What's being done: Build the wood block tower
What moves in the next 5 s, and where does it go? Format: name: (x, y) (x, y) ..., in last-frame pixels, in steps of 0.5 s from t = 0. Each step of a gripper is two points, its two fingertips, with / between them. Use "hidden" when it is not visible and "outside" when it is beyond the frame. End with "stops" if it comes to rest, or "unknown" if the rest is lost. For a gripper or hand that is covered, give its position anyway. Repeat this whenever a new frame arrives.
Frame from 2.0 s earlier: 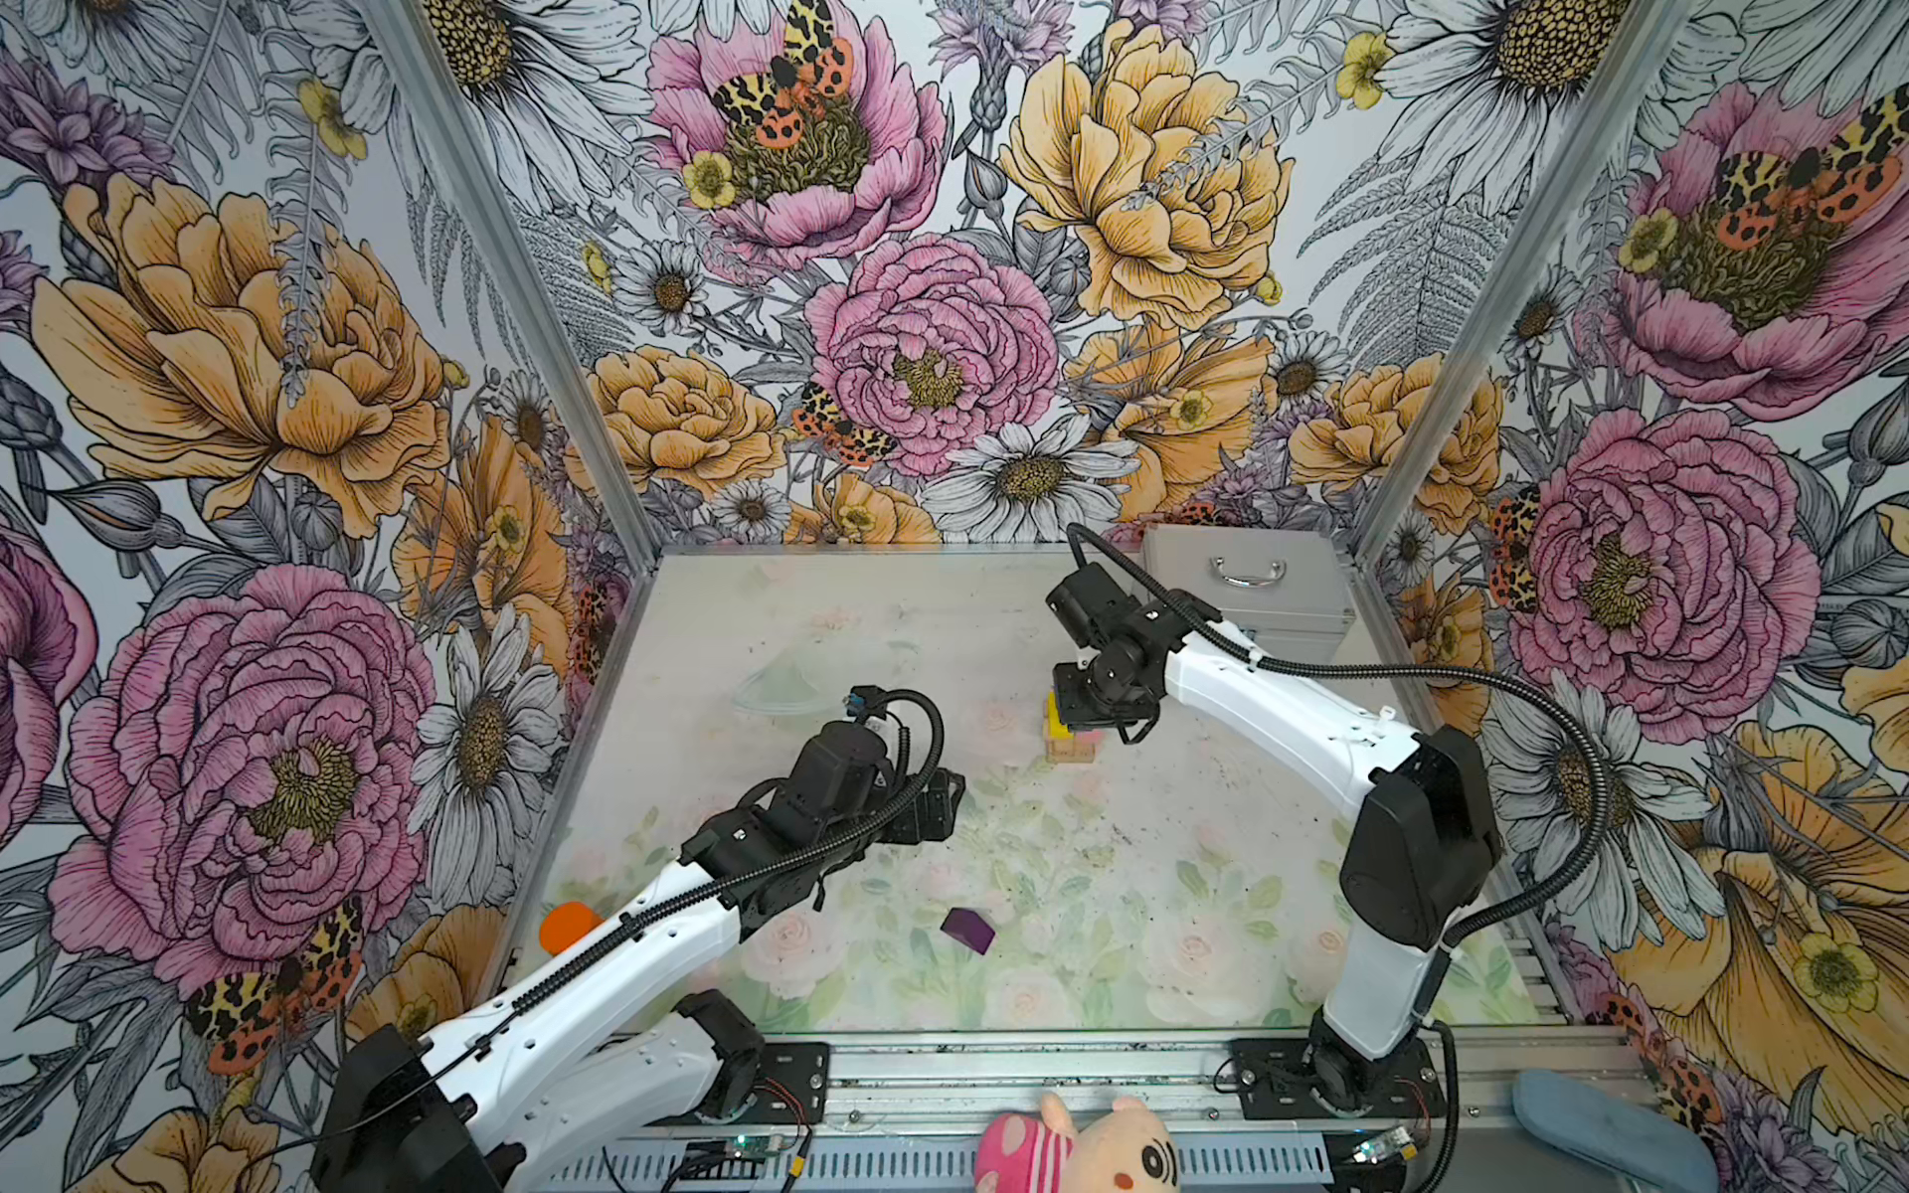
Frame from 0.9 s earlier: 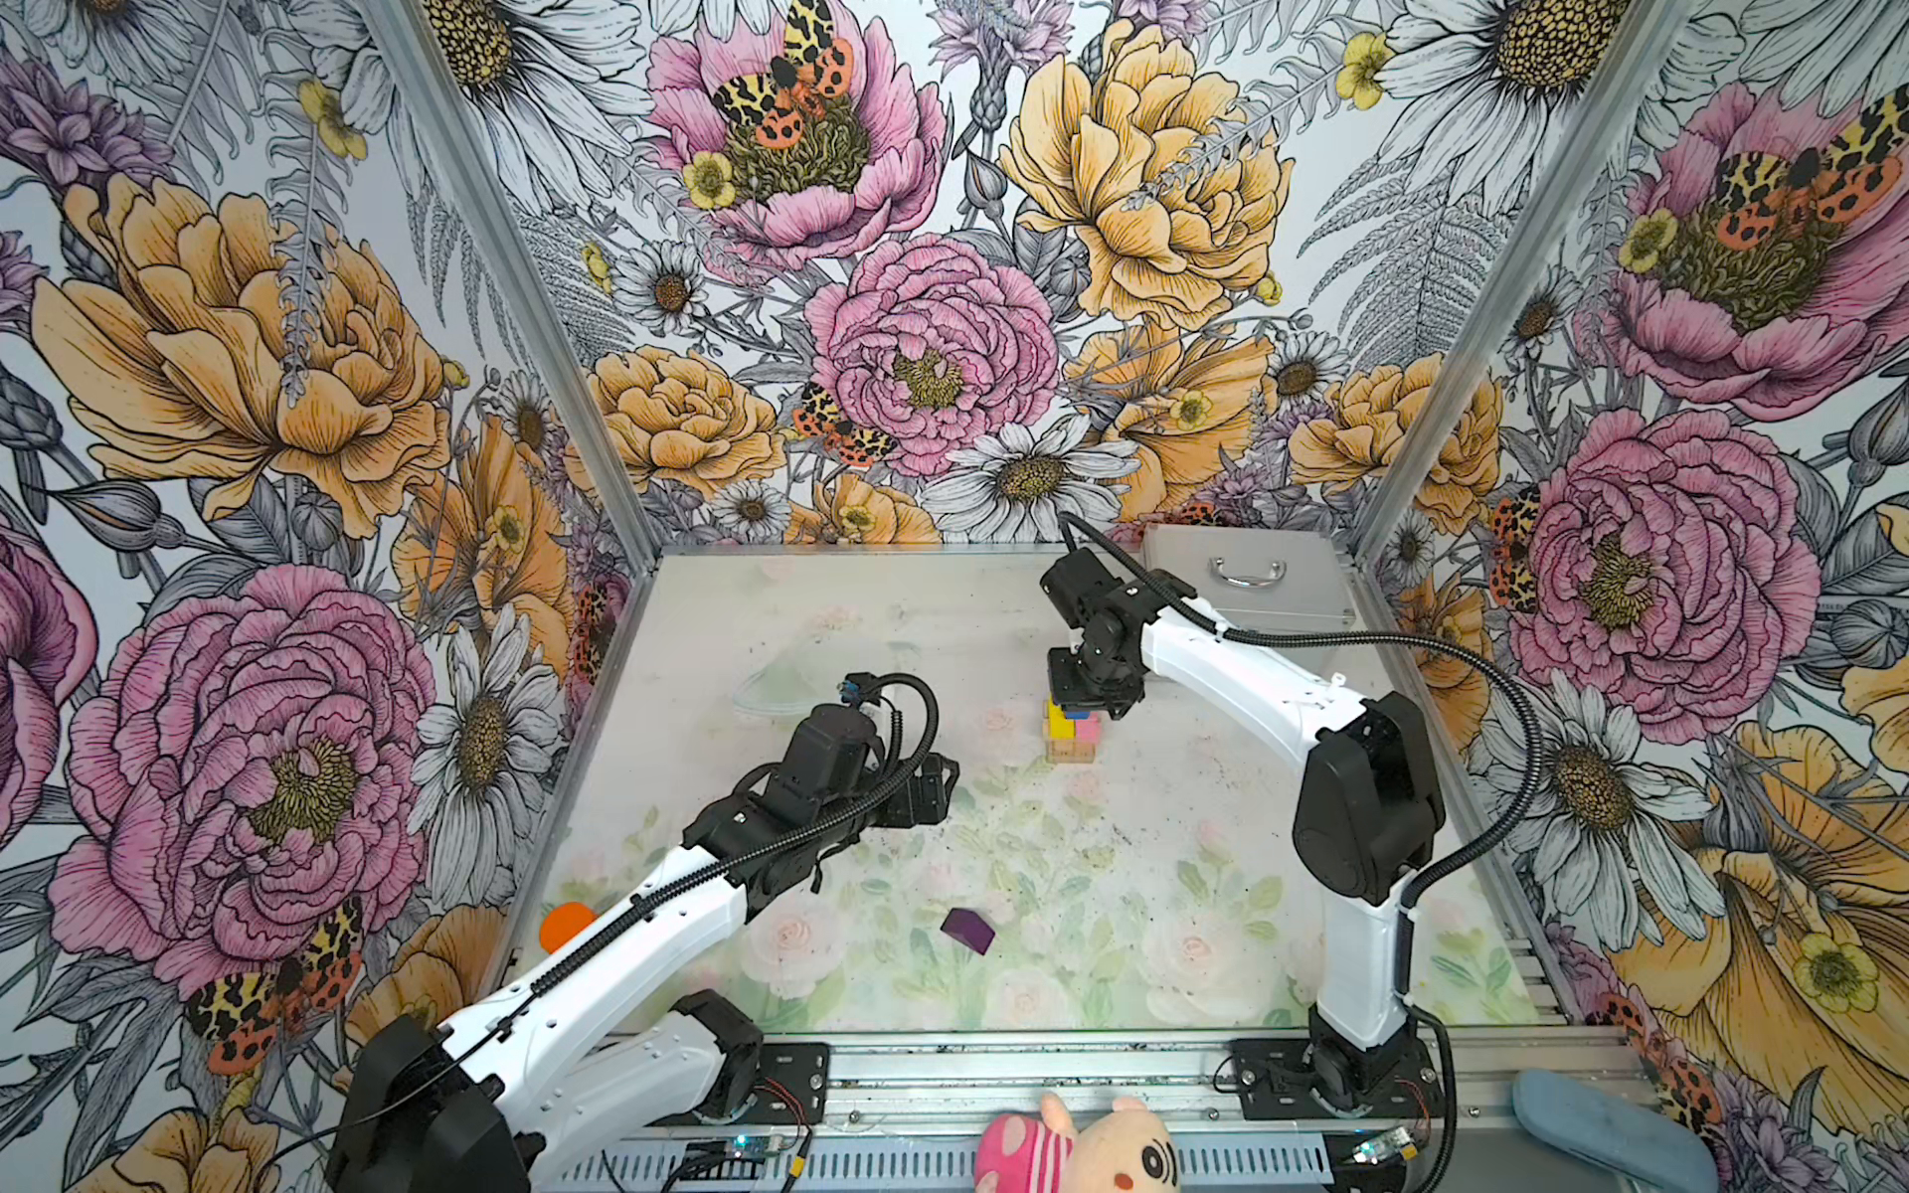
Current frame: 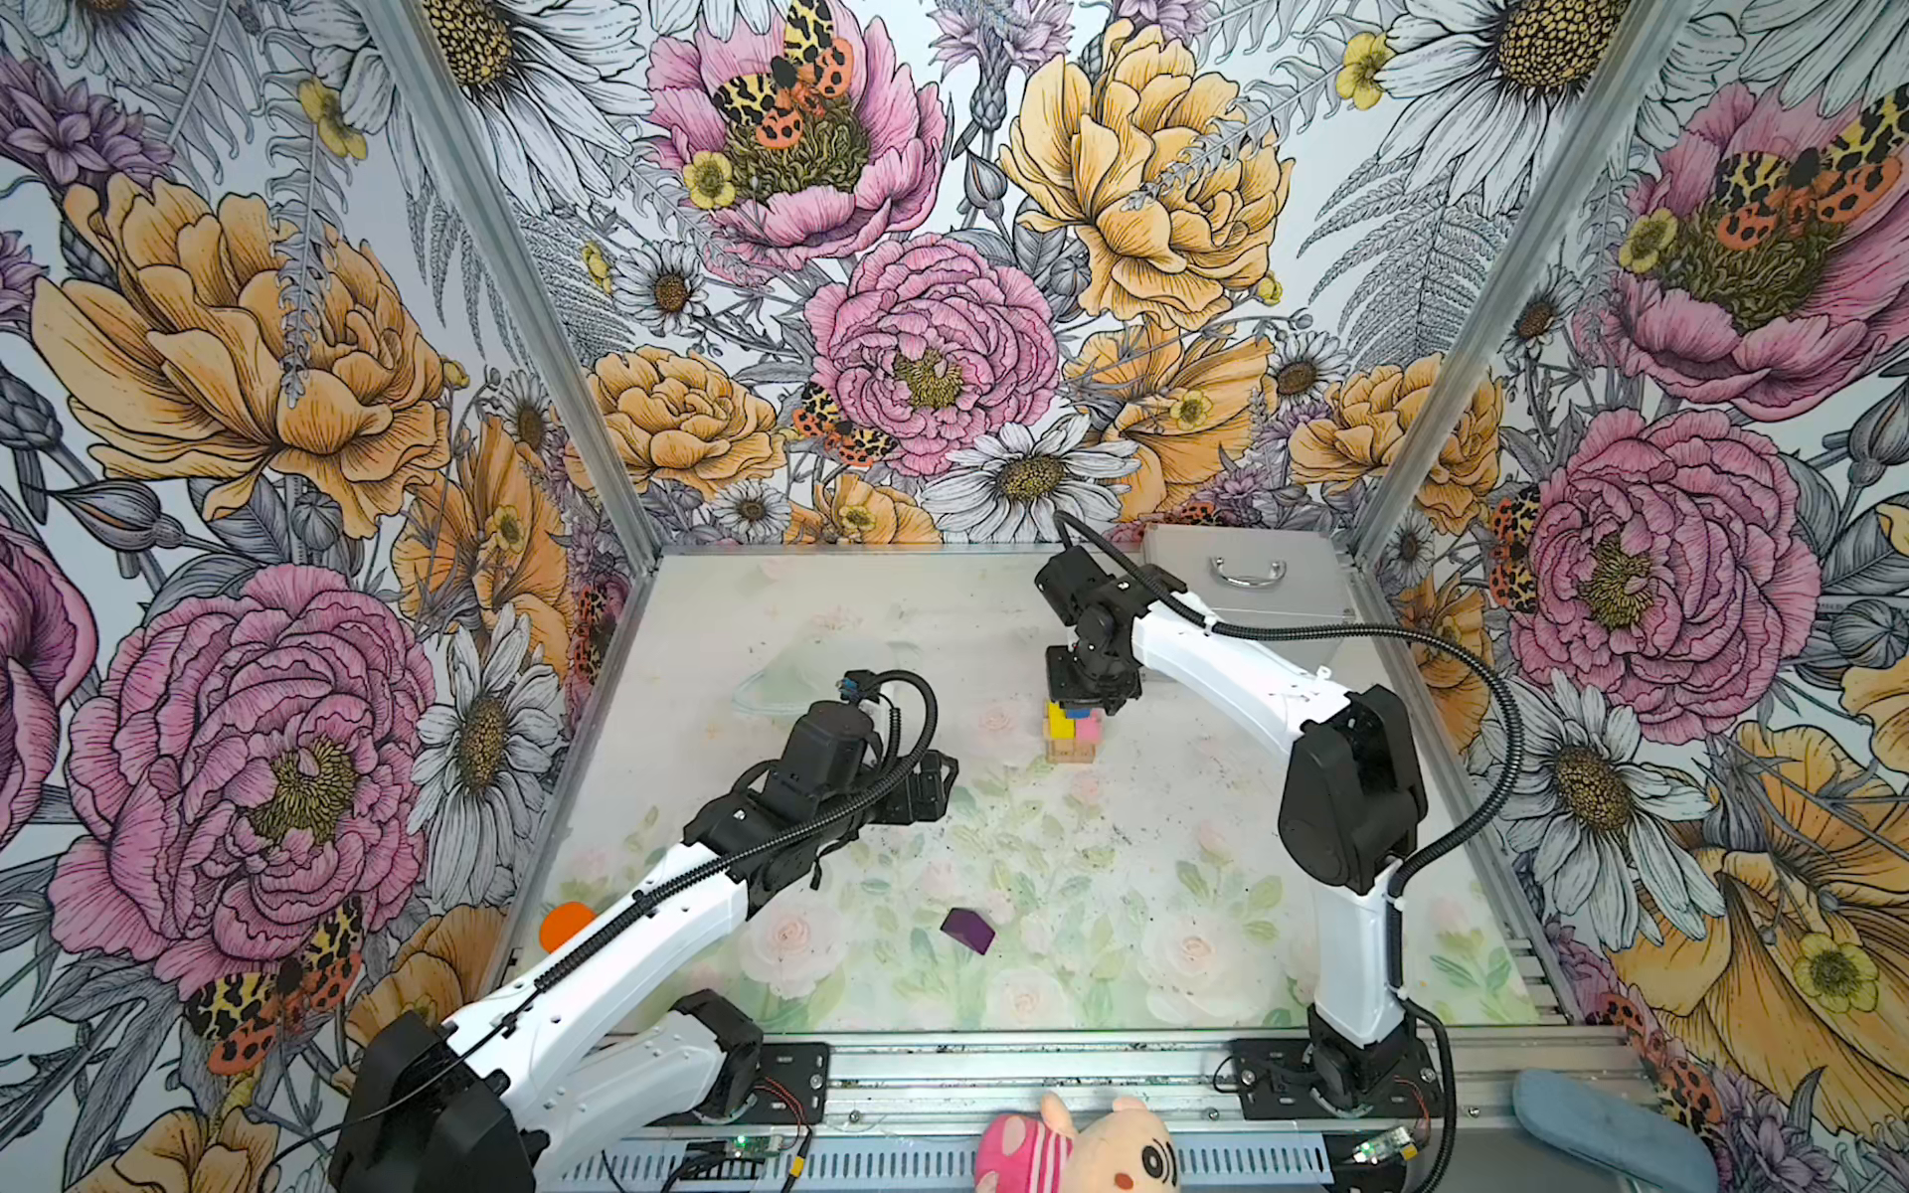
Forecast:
robot's left gripper: (886, 766)/(955, 767) (885, 766)/(955, 767) (885, 766)/(954, 767) (885, 765)/(954, 766) (885, 764)/(954, 765) (882, 760)/(951, 761) (874, 777)/(946, 781) (889, 848)/(962, 858) (922, 900)/(996, 927) (927, 898)/(1003, 928) (883, 847)/(960, 863)
robot's right gripper: (1069, 701)/(1091, 700) (1069, 703)/(1091, 702) (1068, 705)/(1090, 704) (1067, 705)/(1089, 704) (1060, 704)/(1095, 704) (1057, 693)/(1097, 693) (1059, 687)/(1101, 685) (1097, 743)/(1146, 740) (1119, 798)/(1171, 794) (1126, 820)/(1177, 818) (1098, 825)/(1152, 820)

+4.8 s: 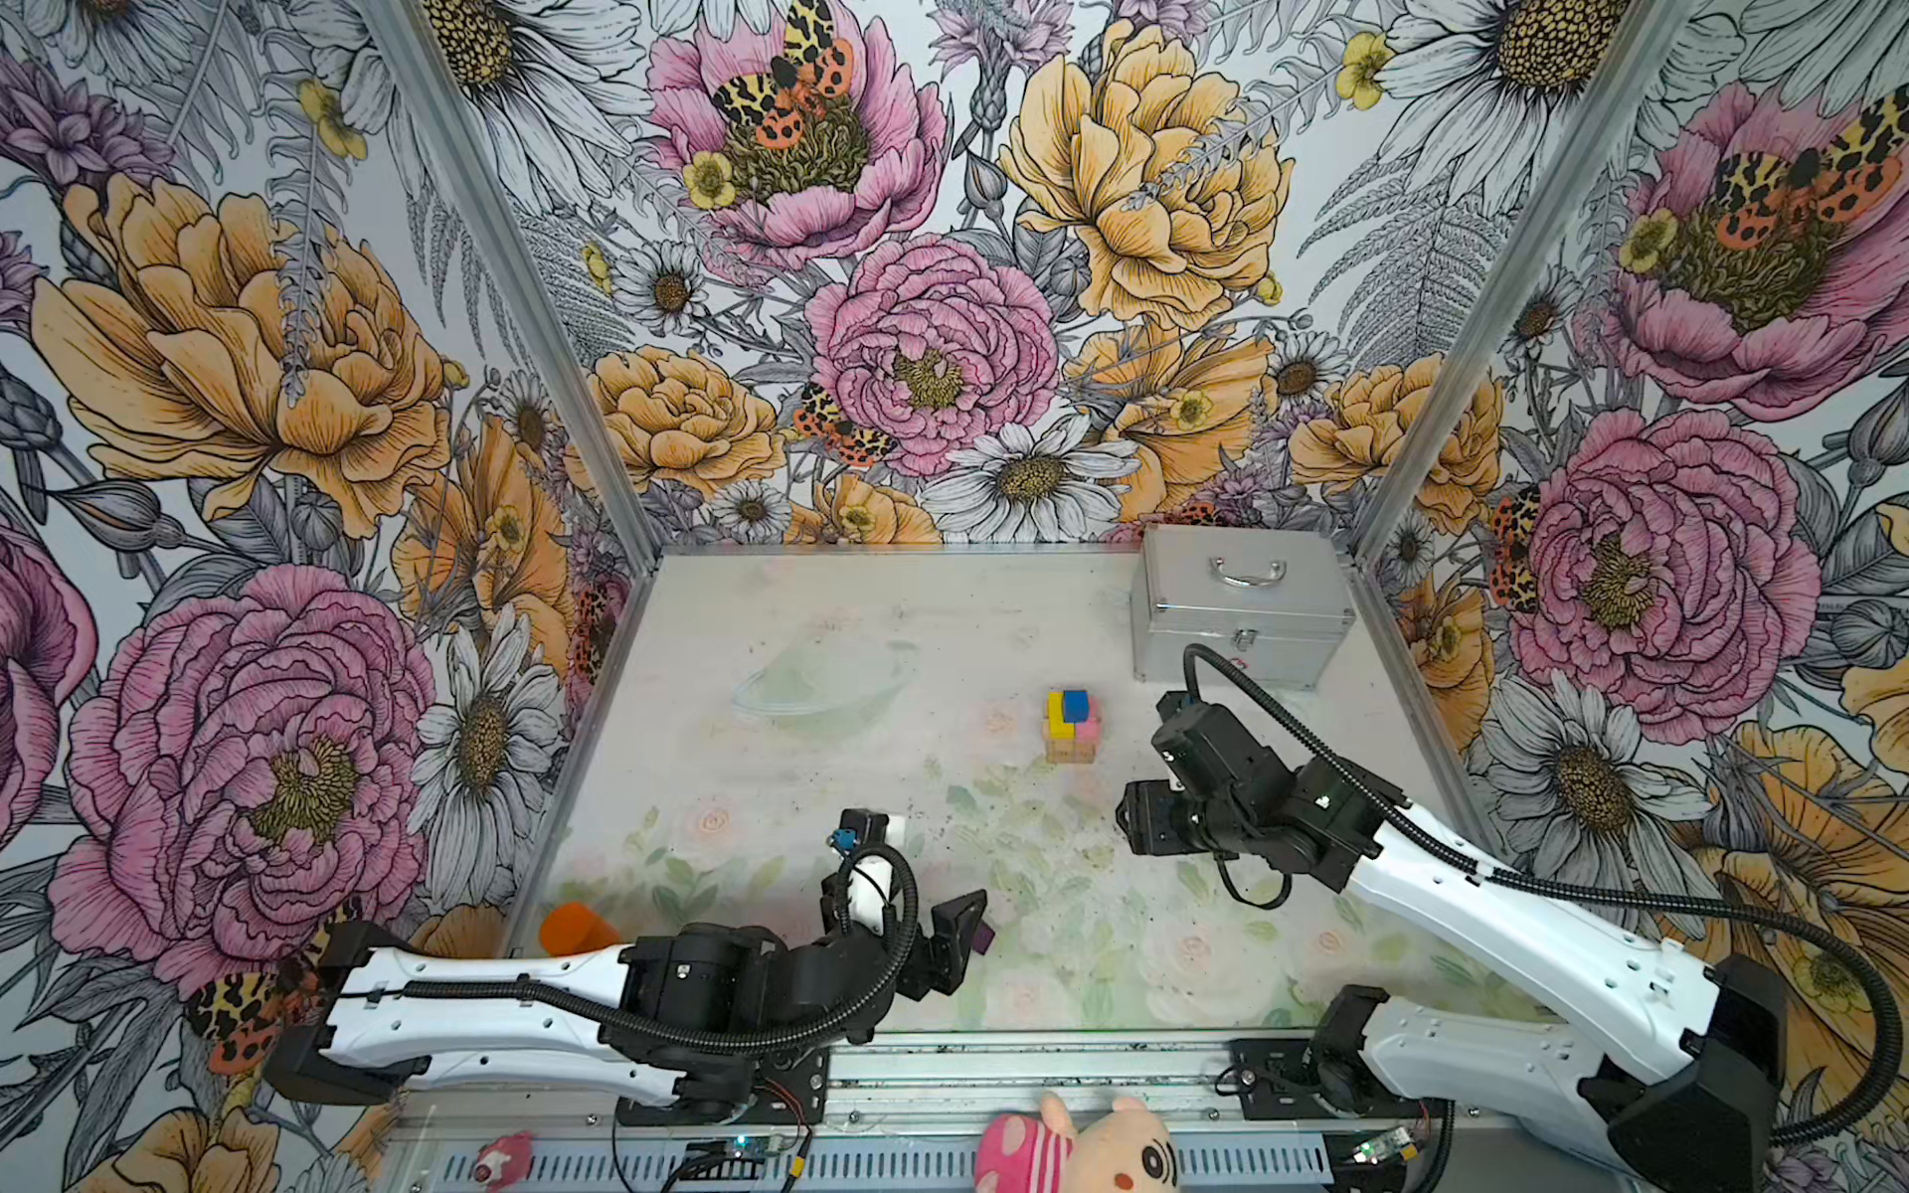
robot's left gripper: (907, 872)/(983, 897) (836, 813)/(918, 814) (826, 781)/(911, 781) (815, 752)/(898, 749) (806, 752)/(889, 749) stops
robot's right gripper: (1118, 816)/(1169, 813) (1072, 818)/(1124, 810) (1036, 847)/(1084, 834) (1012, 880)/(1052, 861) (984, 907)/(1021, 881) (961, 927)/(992, 900) stops

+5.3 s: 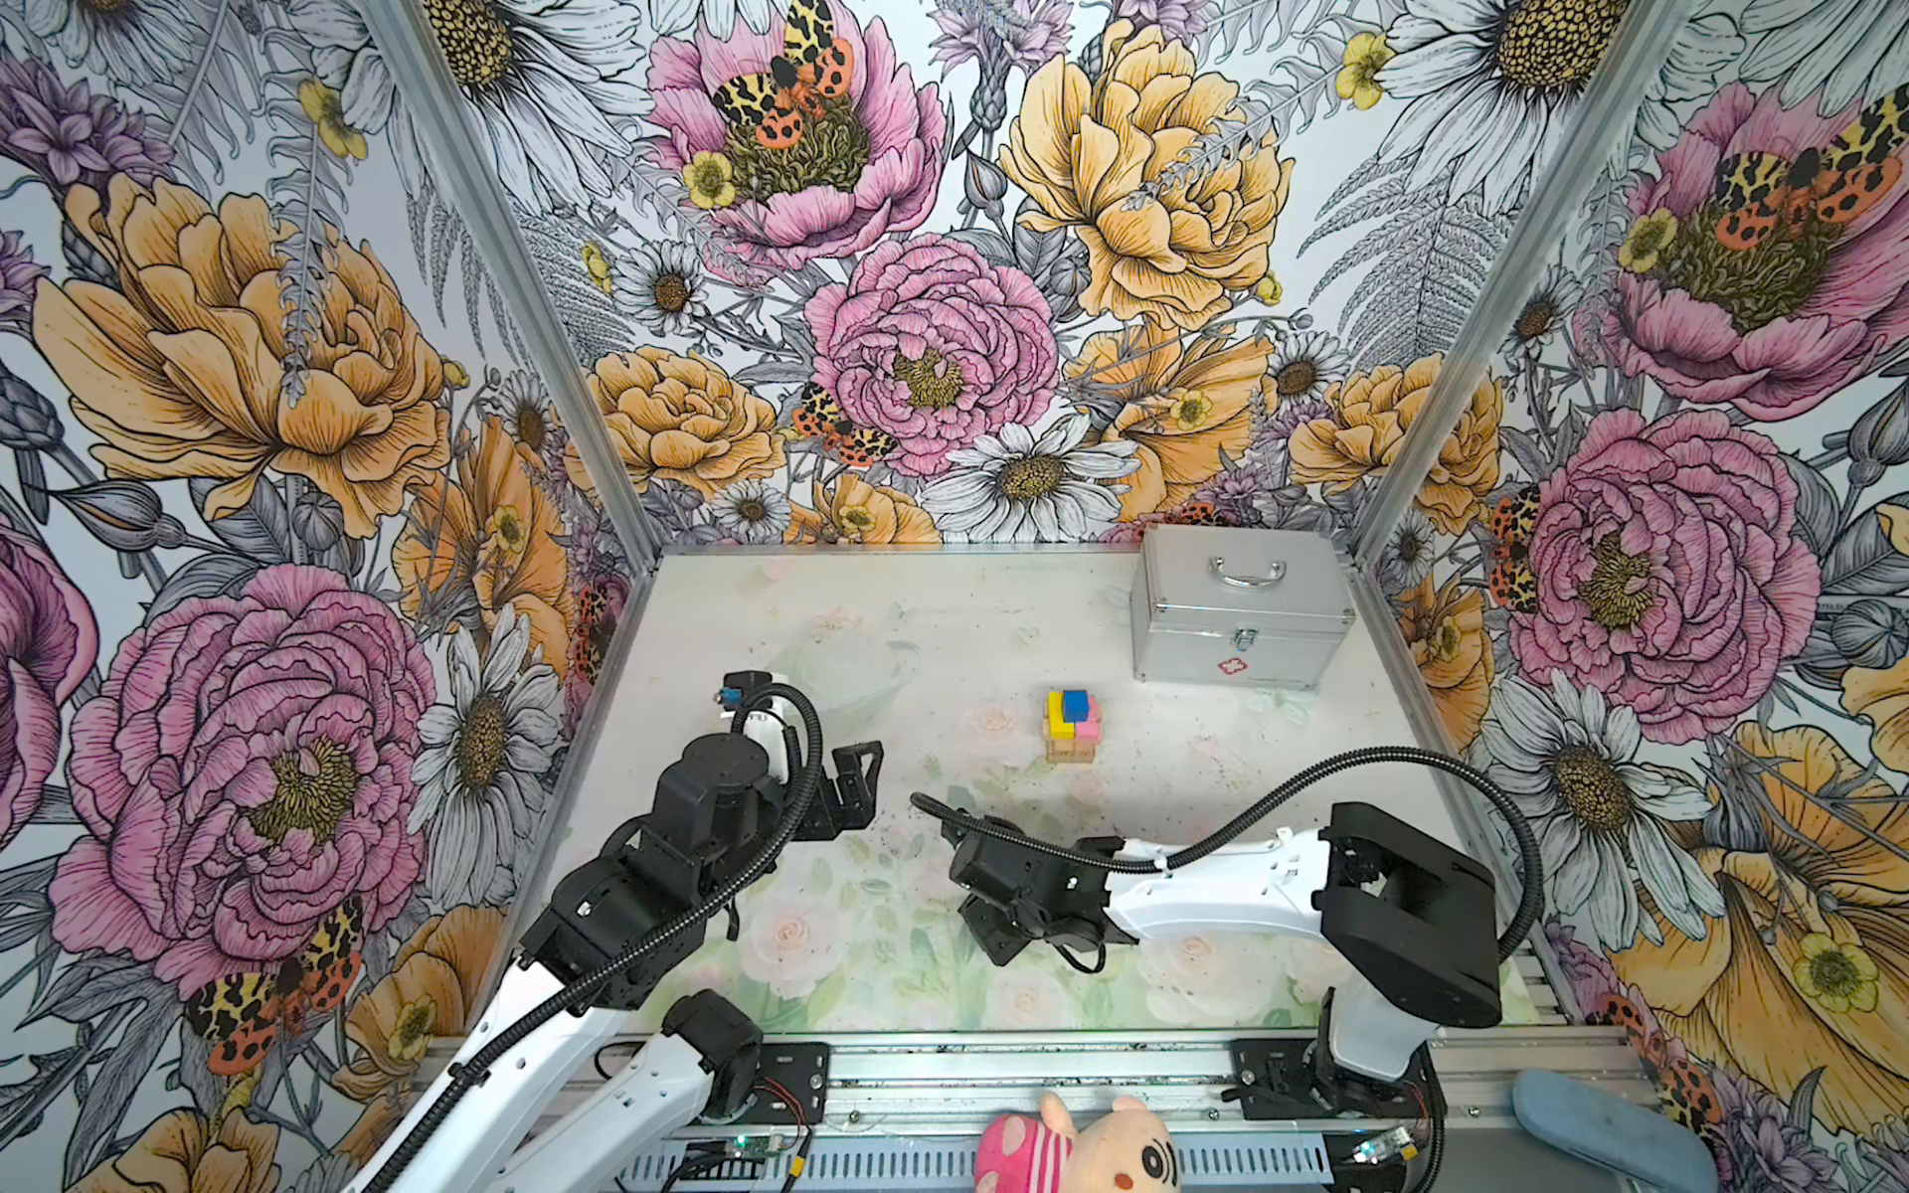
robot's left gripper: (798, 755)/(880, 750) (799, 755)/(881, 750) (806, 761)/(886, 756) (806, 769)/(885, 762) (809, 774)/(887, 765) (839, 778)/(916, 774) (861, 780)/(938, 780) stops
robot's right gripper: (973, 923)/(996, 903) (983, 914)/(1001, 897) (997, 900)/(1016, 886) (1014, 862)/(1034, 850) (1041, 831)/(1062, 820) (1061, 775)/(1084, 768) (1076, 725)/(1099, 721) (1076, 709)/(1100, 707) stops

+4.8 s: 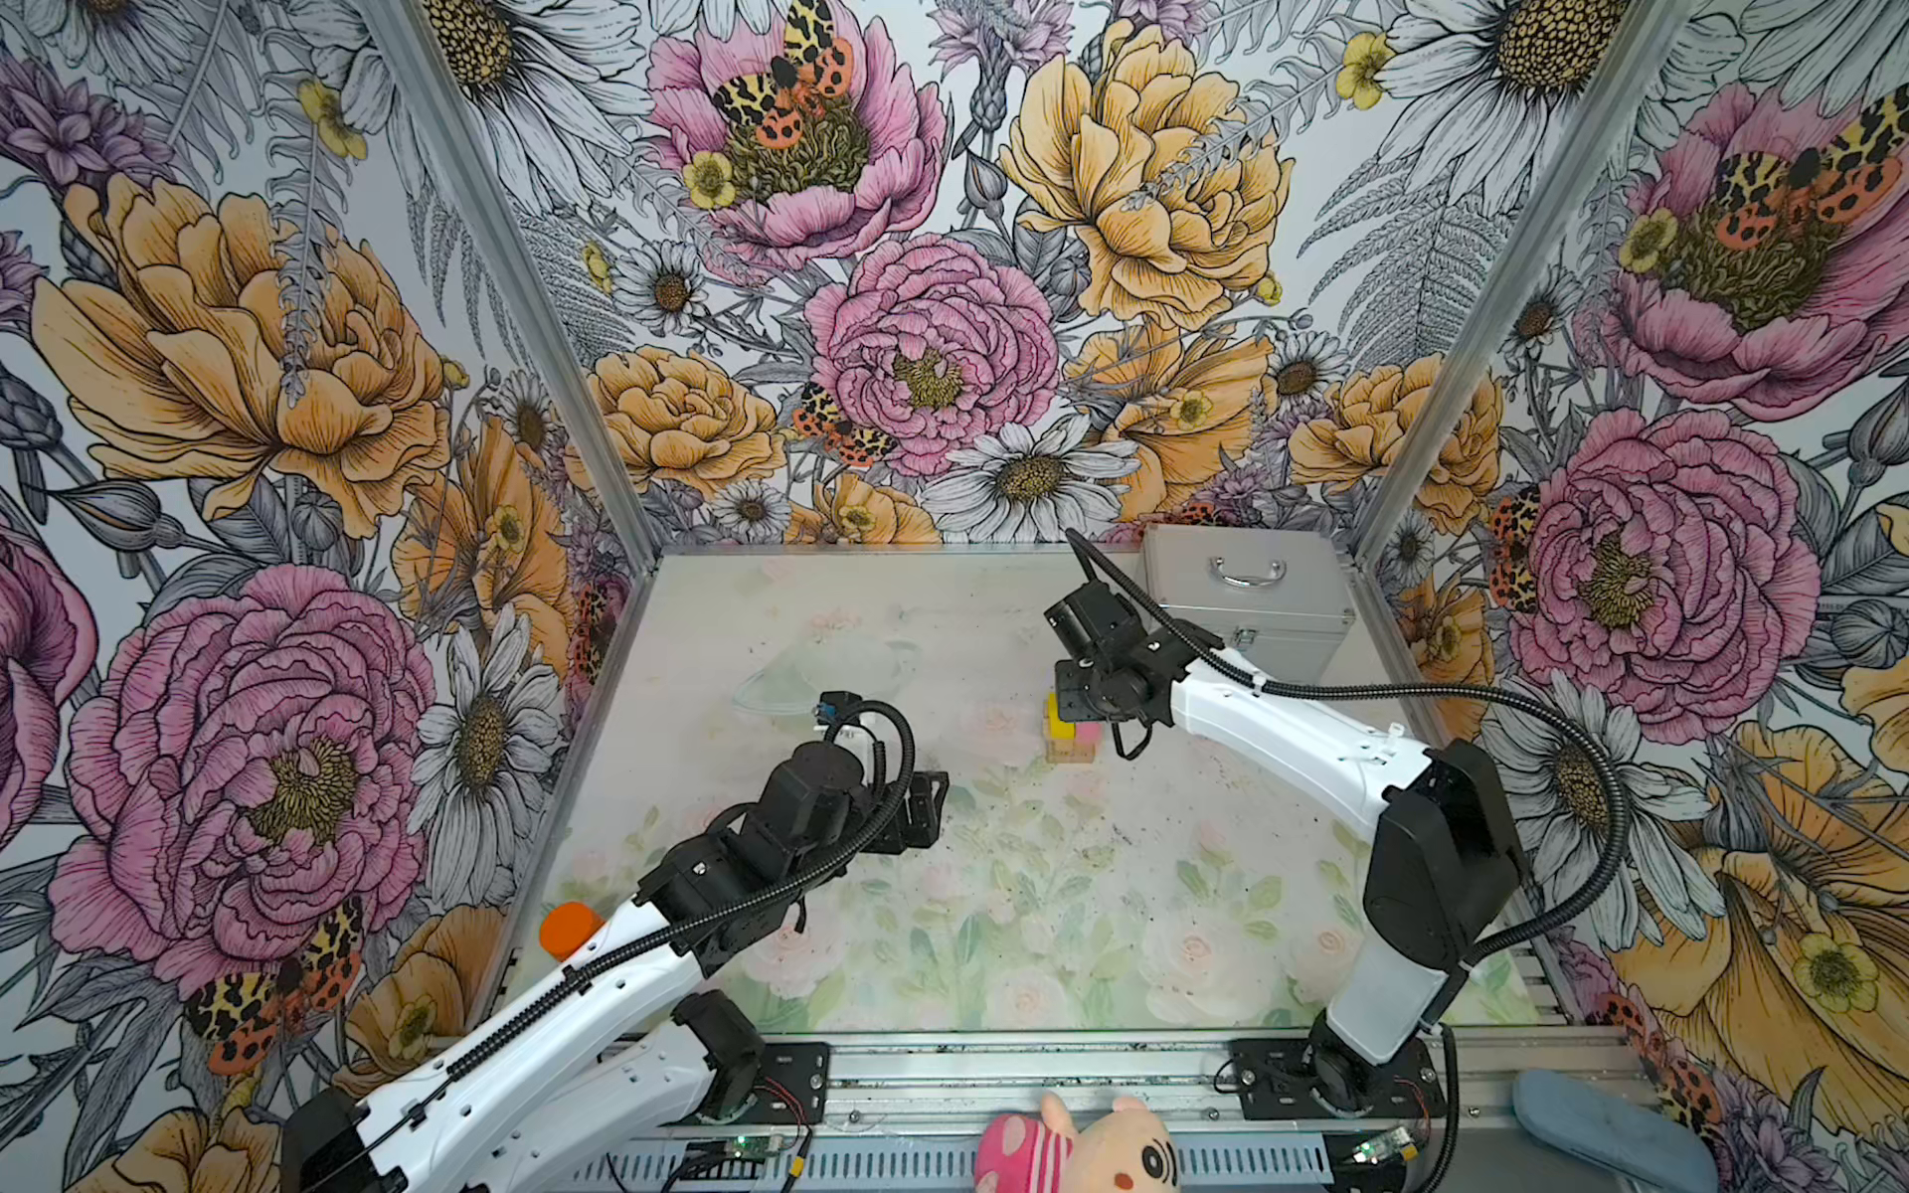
robot's left gripper: (869, 778)/(946, 781) (918, 782)/(991, 803) (929, 788)/(1001, 815) (929, 788)/(1001, 815) (929, 788)/(1001, 815) (929, 787)/(1001, 814) (928, 787)/(1000, 814) (926, 786)/(998, 812) (926, 786)/(998, 812) (925, 784)/(998, 810) (915, 775)/(988, 799)

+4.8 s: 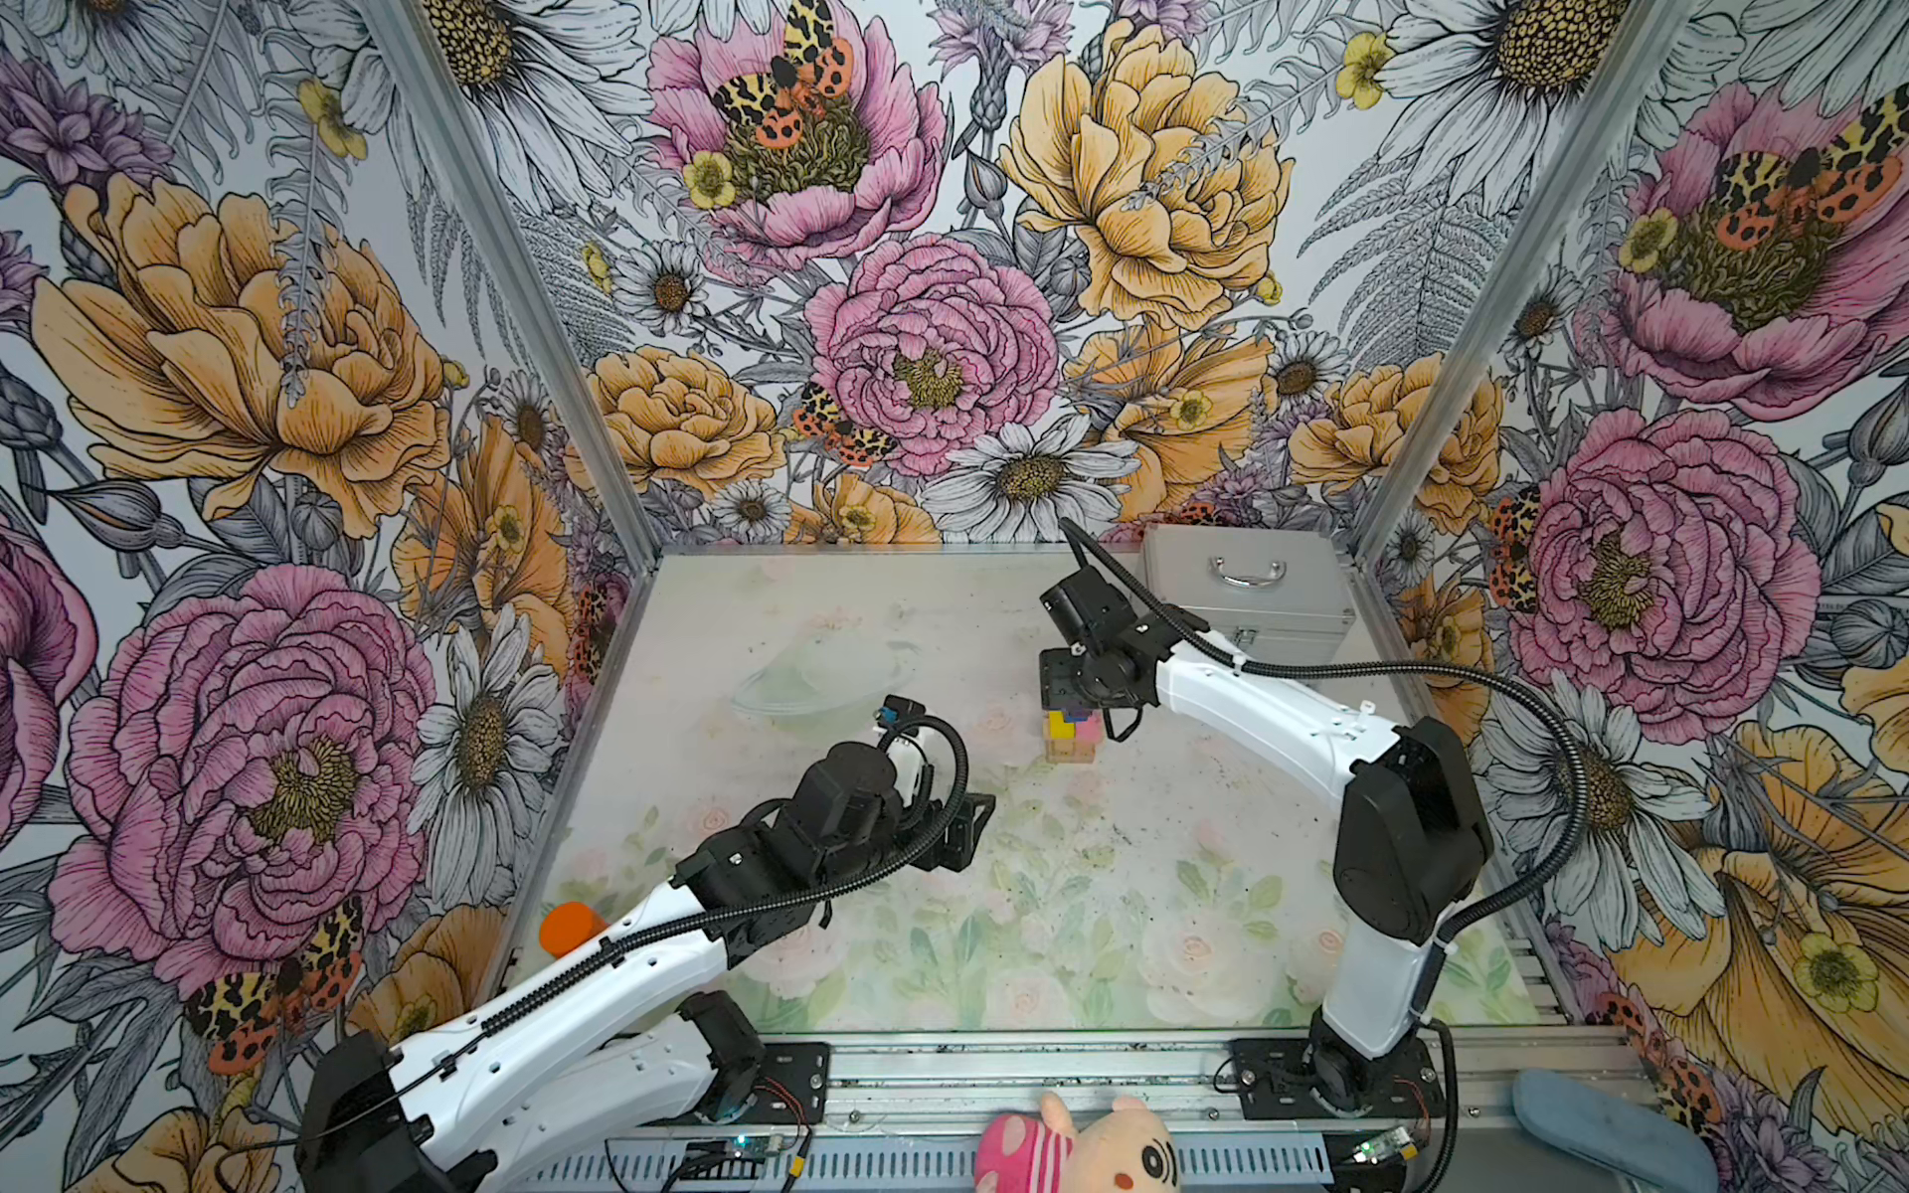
robot's left gripper: (919, 779)/(992, 803) (914, 771)/(985, 790) (928, 764)/(1000, 779) (937, 742)/(1006, 751) (919, 750)/(988, 758) (896, 755)/(965, 762) (869, 750)/(946, 755) (763, 766)/(850, 759) (689, 733)/(775, 711) (693, 731)/(771, 709) (689, 709)/(767, 690)
robot's right gripper: (1052, 686)/(1104, 684) (1127, 666)/(1157, 667) (1182, 727)/(1210, 731) (1151, 722)/(1179, 726) (1101, 677)/(1137, 680) (1062, 676)/(1101, 677) (1079, 663)/(1131, 663) (1187, 706)/(1270, 715) (1254, 757)/(1341, 773) (1284, 713)/(1367, 737) (1290, 694)/(1369, 721)

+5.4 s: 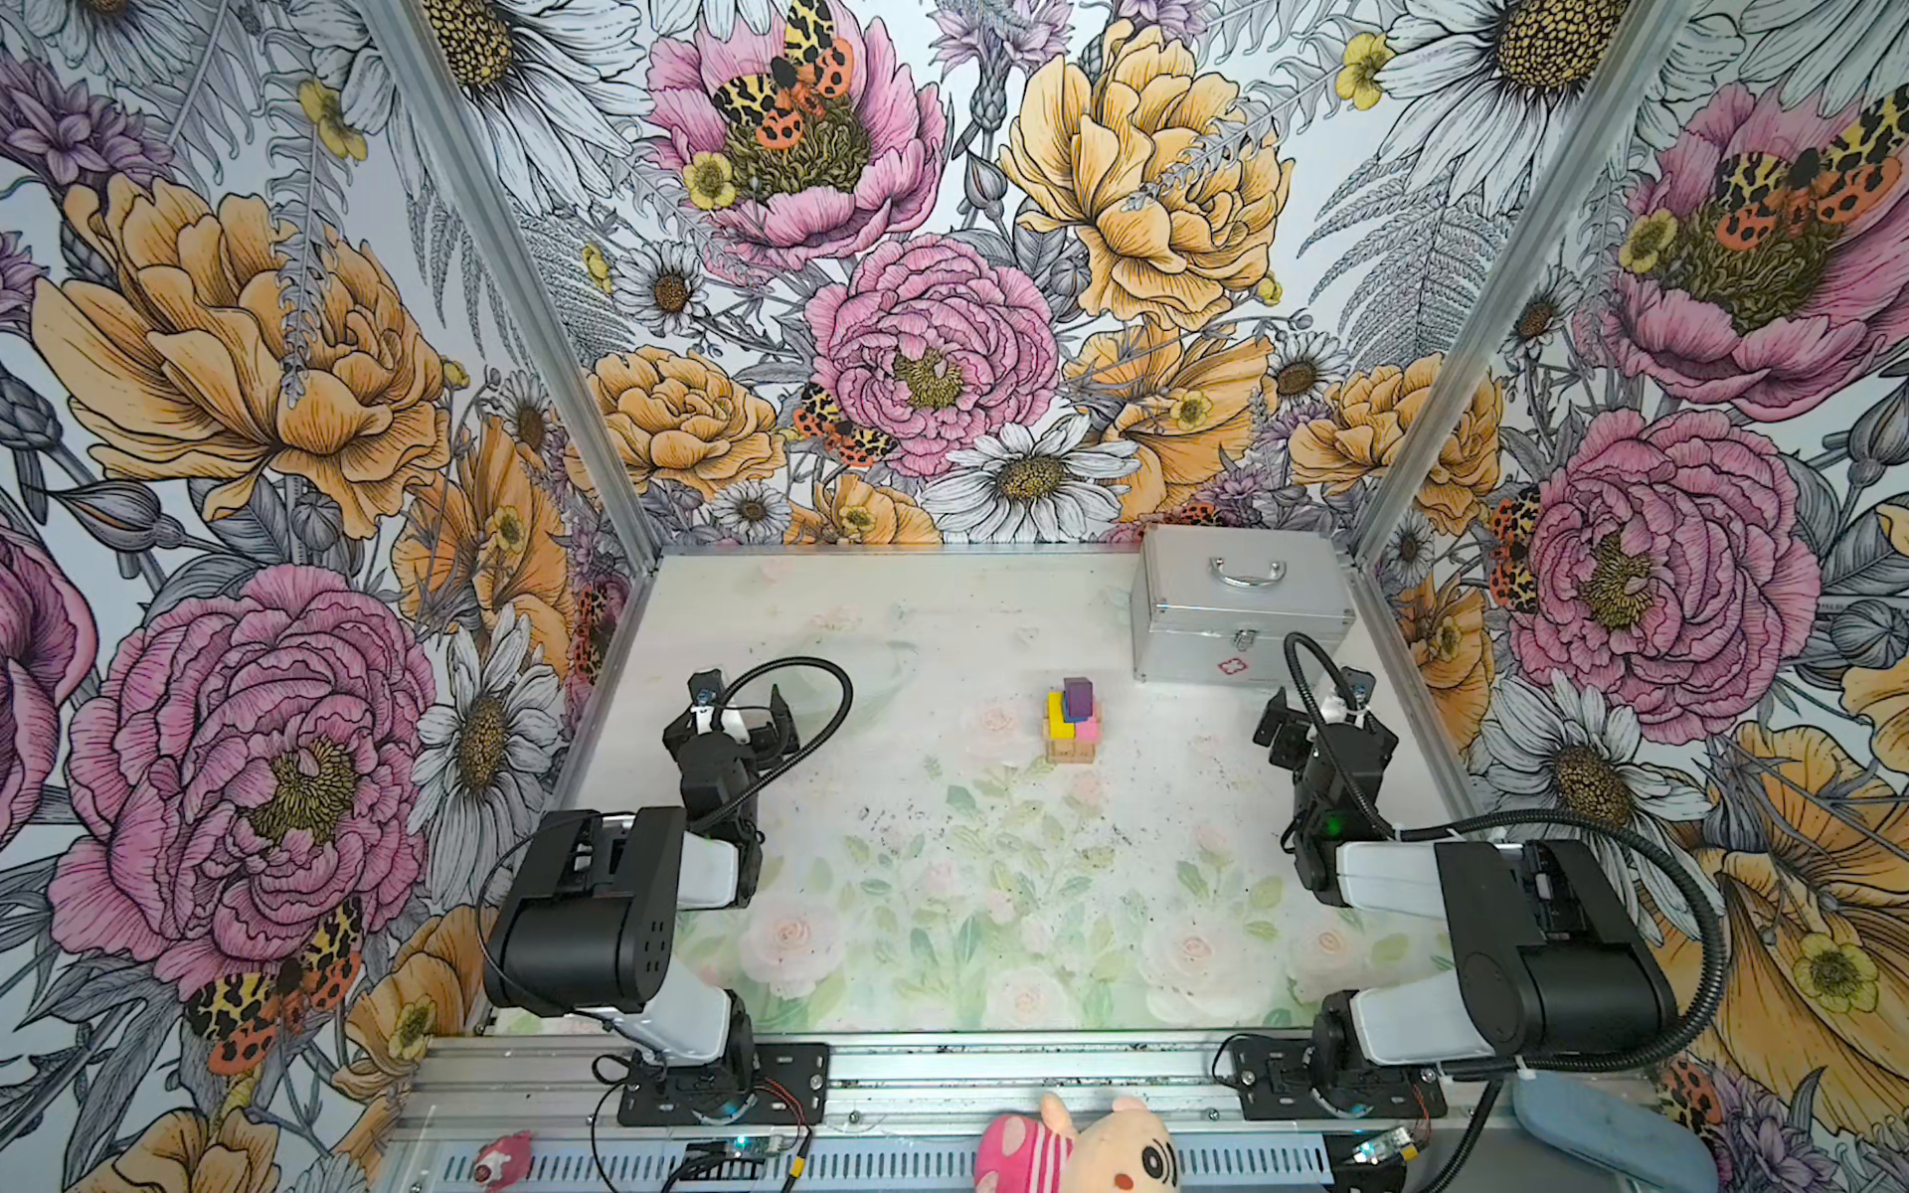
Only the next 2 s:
robot's right gripper: (1284, 693)/(1362, 716) (1252, 690)/(1328, 702) stops

